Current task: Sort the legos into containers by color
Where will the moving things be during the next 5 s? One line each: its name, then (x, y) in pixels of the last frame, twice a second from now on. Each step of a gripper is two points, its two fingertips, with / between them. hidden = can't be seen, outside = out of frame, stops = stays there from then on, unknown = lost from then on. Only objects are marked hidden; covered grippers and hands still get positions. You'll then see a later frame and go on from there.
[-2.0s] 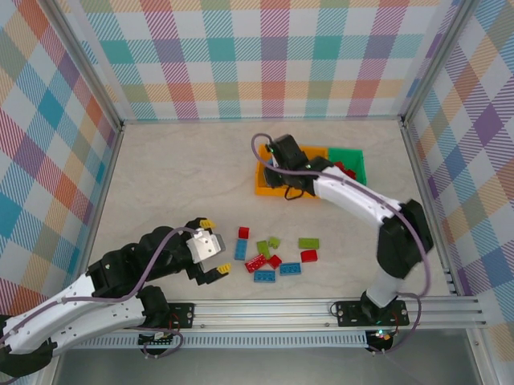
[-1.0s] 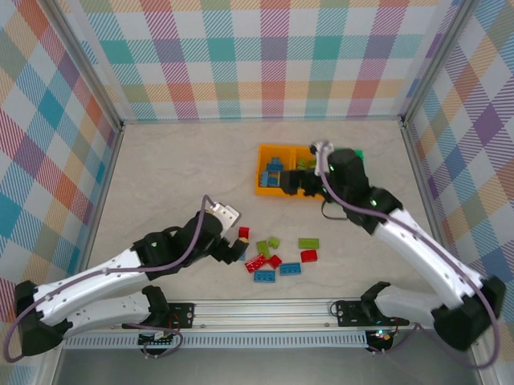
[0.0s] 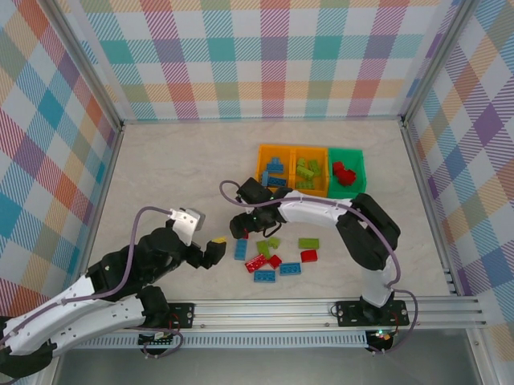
small red lego brick: (243, 233) hidden hidden hidden hidden hidden (340, 171) stops
robot's left gripper: (197, 222)/(224, 238) (200, 231)/(226, 247) (222, 235)/(244, 255) (238, 225)/(258, 244) (229, 226)/(254, 234) (265, 226)/(291, 236) (266, 236)/(285, 245) (272, 237)/(282, 241) (277, 235)/(285, 239) (297, 172)/(305, 175) (304, 154)/(319, 158)
robot's right gripper: (237, 232)/(256, 225) (244, 232)/(252, 229) (271, 194)/(277, 193) (344, 165)/(351, 169) (332, 152)/(347, 161) (314, 178)/(336, 188) (314, 183)/(336, 193) (313, 185)/(335, 194) (315, 199)/(339, 209) (322, 207)/(345, 221) (322, 205)/(344, 219)

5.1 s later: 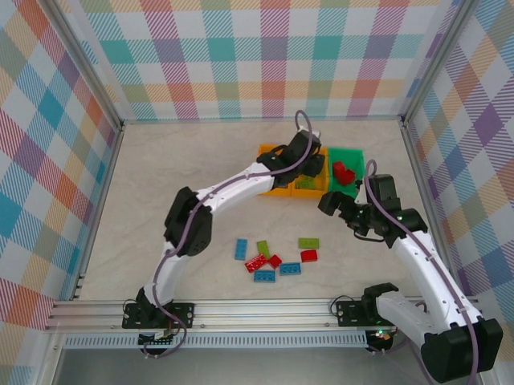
long red lego brick: (255, 263) (255, 263) (255, 263) (254, 261) (255, 256) (315, 183) (341, 161) (347, 152) (346, 164) (345, 170) hidden
robot's left gripper: (303, 155)/(318, 159) (242, 175)/(262, 192) (199, 226)/(215, 257) (202, 227)/(218, 259) (206, 231)/(220, 265) (213, 239)/(222, 274) (212, 237)/(223, 271) (213, 236)/(224, 270) (213, 236)/(224, 270) (208, 225)/(227, 253) (215, 228)/(244, 230)
robot's right gripper: (321, 205)/(344, 219) (284, 229)/(306, 231) (258, 256)/(270, 253) (263, 257)/(266, 256) (265, 250)/(265, 250) (323, 187)/(323, 187) (356, 164)/(363, 170) (358, 157)/(359, 158) (349, 161)/(355, 165) (321, 164)/(336, 174) (280, 199)/(302, 203)

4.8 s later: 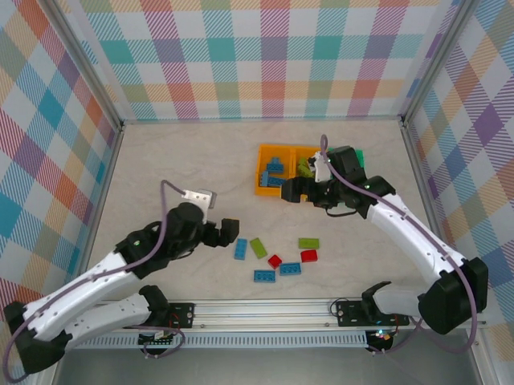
blue lego brick: (241, 249) (241, 249) hidden hidden hidden (280, 162) (280, 162) (280, 162) (280, 162) hidden hidden
blue lego brick: (264, 276) (264, 276) (264, 276) (264, 276) (264, 276) (264, 276) (264, 276) hidden hidden (275, 173) (277, 176)
small red lego brick: (275, 261) (275, 261) (275, 261) (275, 261) (275, 261) (275, 261) hidden hidden hidden (292, 227) (292, 227)
robot's left gripper: (205, 214)/(235, 221) (220, 245)/(248, 248) (237, 250)/(245, 251) (250, 195)/(258, 195) (266, 165)/(283, 165) (244, 165)/(263, 169) (206, 227)/(220, 260) (204, 243)/(215, 276) (206, 237)/(219, 270) (206, 224)/(227, 249) (203, 224)/(223, 249)
robot's right gripper: (282, 193)/(304, 197) (280, 201)/(302, 205) (279, 203)/(302, 208) (285, 218)/(306, 223) (287, 217)/(309, 222) (281, 229)/(304, 229) (254, 280)/(269, 260) (260, 286)/(267, 272) (261, 255)/(266, 248) (274, 168)/(282, 167) (270, 163)/(283, 162)

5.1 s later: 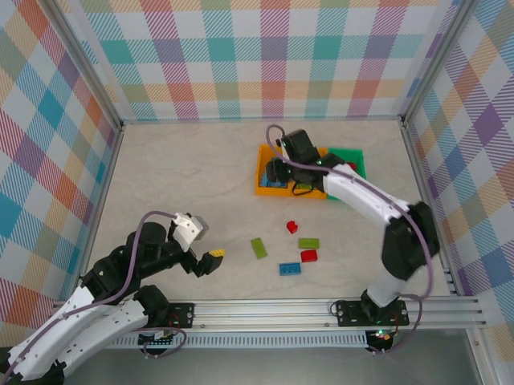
long green lego brick: (259, 248) (259, 248) (259, 248) hidden hidden (315, 165) stops
robot's left gripper: (203, 224)/(224, 250) (206, 229)/(224, 256) (208, 232)/(225, 259) (208, 232)/(225, 259) (208, 232)/(225, 259) (205, 231)/(225, 255) (222, 219)/(245, 236) (270, 239)/(283, 266) (288, 256)/(295, 284) (291, 270)/(293, 276) (275, 205)/(281, 211)
robot's right gripper: (270, 172)/(284, 170) (253, 241)/(273, 235) (256, 249)/(265, 246) (269, 215)/(276, 214) (298, 165)/(306, 165) (303, 152)/(320, 153) (316, 194)/(344, 196) (305, 231)/(332, 239) stops

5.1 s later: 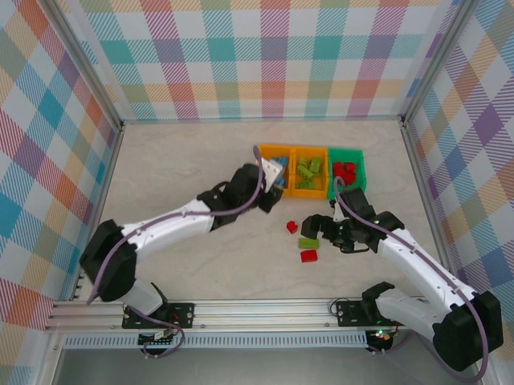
small red lego brick: (292, 227) (292, 227) (292, 227) (292, 227) (292, 227) (292, 227) (292, 227) (292, 227) (292, 227) hidden (341, 172)
long green lego brick: (308, 243) (308, 243) (308, 243) (308, 243) hidden (306, 172) (306, 180) stops
robot's left gripper: (272, 184)/(279, 188) (268, 156)/(281, 159) (271, 158)/(285, 168) (229, 210)/(239, 243) (226, 220)/(233, 255) (226, 222)/(232, 258) (227, 223)/(233, 258) (233, 234)/(234, 270) (234, 233)/(235, 269) (232, 225)/(238, 261) (226, 211)/(241, 243)
robot's right gripper: (304, 232)/(329, 240) (302, 233)/(327, 241) (300, 242)/(327, 248) (295, 243)/(316, 244) (302, 229)/(318, 230) (304, 160)/(323, 163) (297, 168)/(319, 170) (279, 226)/(299, 219) (287, 225)/(294, 223) (304, 193)/(310, 193) (346, 163)/(354, 167)

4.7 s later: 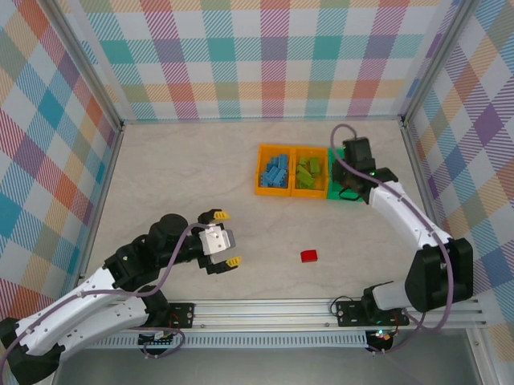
medium red lego brick: (309, 256) (309, 256) (309, 256) (309, 256) (309, 256) (311, 249) (322, 217) (333, 184) (339, 164) stops
robot's left gripper: (230, 219)/(240, 254) (224, 207)/(241, 238) (229, 215)/(239, 250) (234, 228)/(237, 264) (234, 228)/(237, 264) (235, 230)/(237, 265) (235, 231)/(236, 266) (235, 231)/(237, 267) (199, 194)/(227, 209) (153, 199)/(183, 198) (161, 196)/(188, 193)
robot's right gripper: (338, 169)/(344, 171) (343, 157)/(356, 163) (316, 192)/(331, 197) (299, 250)/(326, 249) (303, 260)/(322, 259) (304, 253)/(316, 253) (339, 181)/(351, 185) (340, 153)/(359, 160) (349, 179)/(376, 189) (346, 195)/(374, 199) (346, 186)/(373, 189)

